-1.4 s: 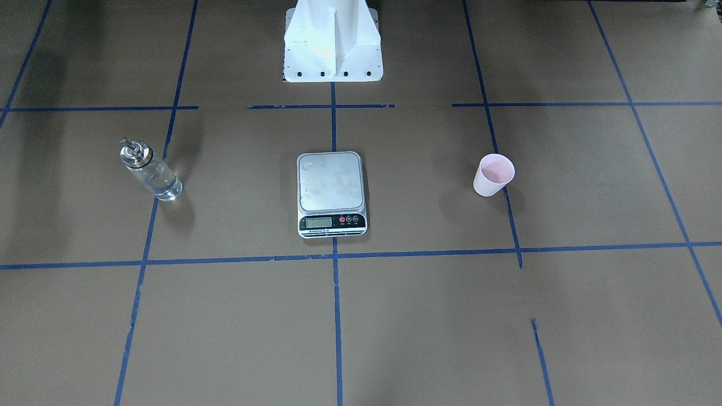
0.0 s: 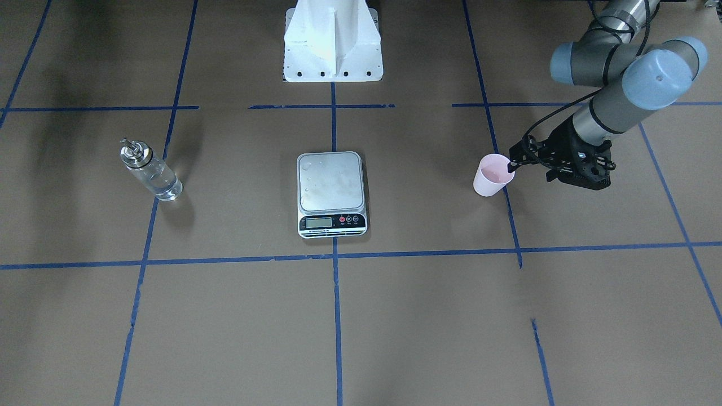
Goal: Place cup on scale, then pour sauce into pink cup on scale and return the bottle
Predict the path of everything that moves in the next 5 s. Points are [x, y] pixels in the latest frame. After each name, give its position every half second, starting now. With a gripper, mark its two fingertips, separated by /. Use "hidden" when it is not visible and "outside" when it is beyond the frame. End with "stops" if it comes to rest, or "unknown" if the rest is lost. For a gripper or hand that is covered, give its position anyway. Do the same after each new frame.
pink cup: [493, 175] [489, 174] [485, 174] [461, 174] [409, 173] [356, 173] [332, 173] stops
robot's left gripper: [546, 178]/[510, 169] [529, 176]/[497, 168] [508, 174]/[496, 171] [482, 180]/[481, 179] [401, 169]/[400, 169] [355, 162]/[353, 162] [347, 168]/[346, 169] [349, 164]/[336, 166] [348, 142]/[327, 142] [372, 150]/[348, 149] [391, 162]/[368, 163]
robot's right gripper: outside outside outside outside outside outside outside outside [7, 171]/outside [75, 163]/[36, 184] [138, 136]/[104, 152]

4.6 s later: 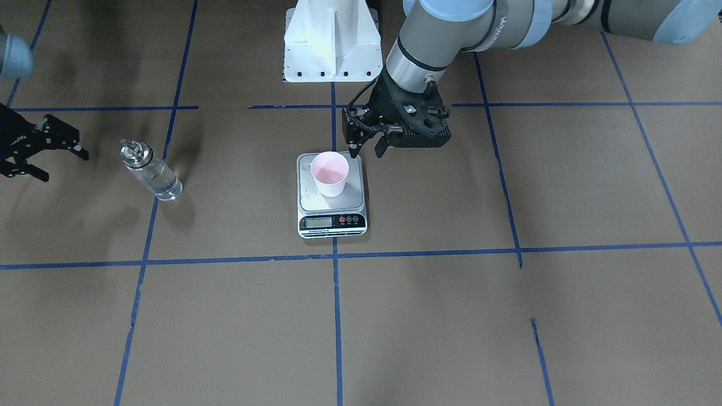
robot's left gripper: [376, 152]/[353, 152] [396, 165]/[372, 165] [442, 182]/[419, 182] [472, 189]/[448, 189] [490, 197]/[465, 197] [492, 199]/[467, 199] [493, 199]/[468, 200] [498, 201]/[473, 201] stops
robot's right gripper: [86, 158]/[48, 179] [150, 134]/[116, 149] [179, 141]/[143, 152] [180, 150]/[141, 157] [176, 156]/[136, 160] [179, 164]/[139, 168] [181, 171]/[141, 173] [178, 173]/[137, 175] [183, 178]/[142, 180] [183, 181]/[143, 182] [178, 183]/[142, 184]

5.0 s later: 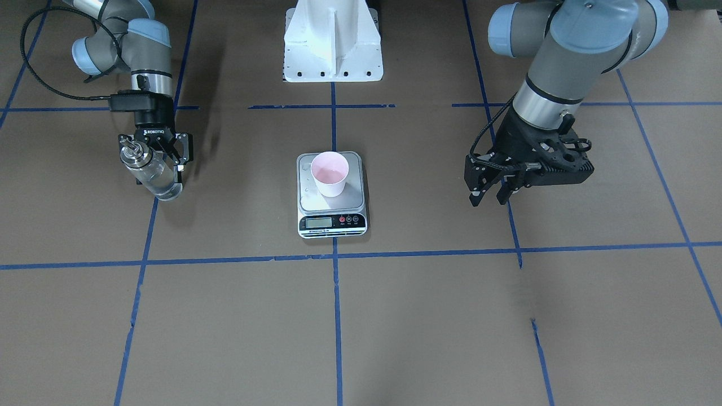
clear glass bottle with metal spout: [152, 171] [151, 171] [149, 171] [168, 172] [193, 164] [216, 161] [236, 165] [254, 168] stops
robot's left gripper: [499, 200]/[474, 202] [500, 201]/[475, 203] [501, 202]/[476, 203] [501, 200]/[476, 201] [503, 200]/[478, 201] [521, 194]/[496, 192] [585, 193]/[556, 187] [634, 194]/[585, 185] stops
robot's right gripper: [178, 183]/[142, 184] [173, 185]/[143, 186] [171, 186]/[141, 187] [188, 188]/[156, 189] [208, 179]/[176, 182] [236, 176]/[204, 179] [261, 179]/[232, 179] [258, 183]/[233, 180] [253, 181]/[235, 177] stops

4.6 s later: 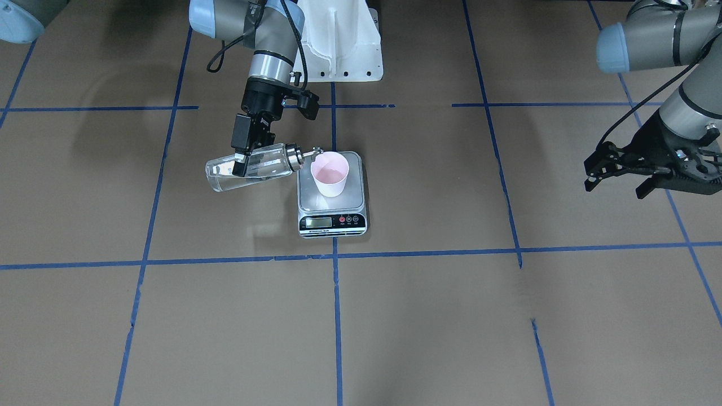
clear glass bottle with metal spout: [256, 167] [254, 168] [251, 167] [249, 166] [247, 165] [246, 164] [245, 164] [239, 163] [234, 163] stops
robot's right gripper: [252, 180]/[240, 177] [247, 181]/[241, 178] [240, 181]/[238, 177] [235, 180]/[238, 176] [233, 179]/[240, 176] [231, 179]/[240, 175] [232, 177]/[240, 173] [226, 173]/[233, 168] [219, 176]/[219, 170] [226, 178]/[212, 170] [241, 175]/[216, 167]

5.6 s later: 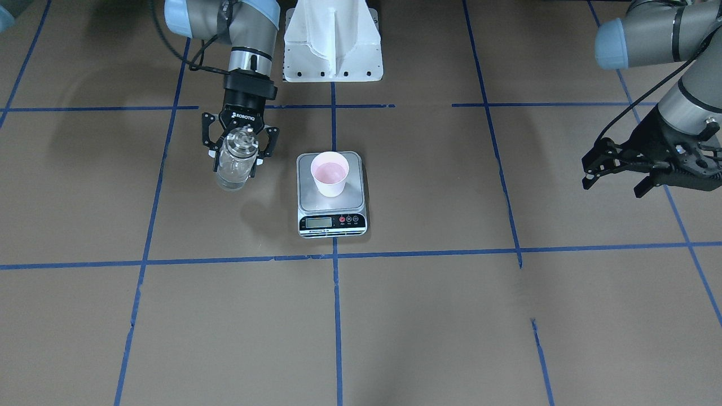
clear glass bottle with metal spout: [237, 159] [197, 168] [178, 174] [162, 179] [156, 182] stops
robot's right gripper: [250, 177]/[218, 172] [217, 184]/[186, 182] [185, 196]/[157, 193] [177, 198]/[148, 195] [174, 198]/[146, 195] [173, 198]/[145, 195] [178, 197]/[139, 193] [179, 194]/[139, 190] [180, 180]/[139, 177] [180, 166]/[140, 164] [153, 150]/[113, 148]

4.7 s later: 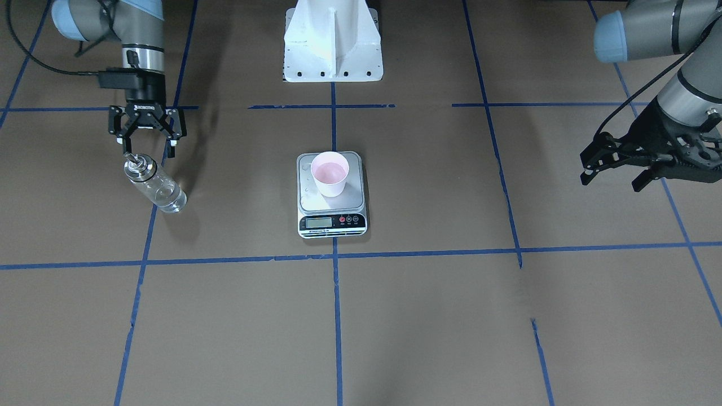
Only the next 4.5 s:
robot's left gripper: [632, 188]/[584, 181] [634, 189]/[586, 183] [643, 187]/[595, 181] outside/[676, 163] outside outside outside outside outside outside
robot's right gripper: [171, 158]/[130, 157] [138, 146]/[98, 145] [115, 153]/[74, 151] [72, 169]/[26, 168] outside outside outside outside outside outside

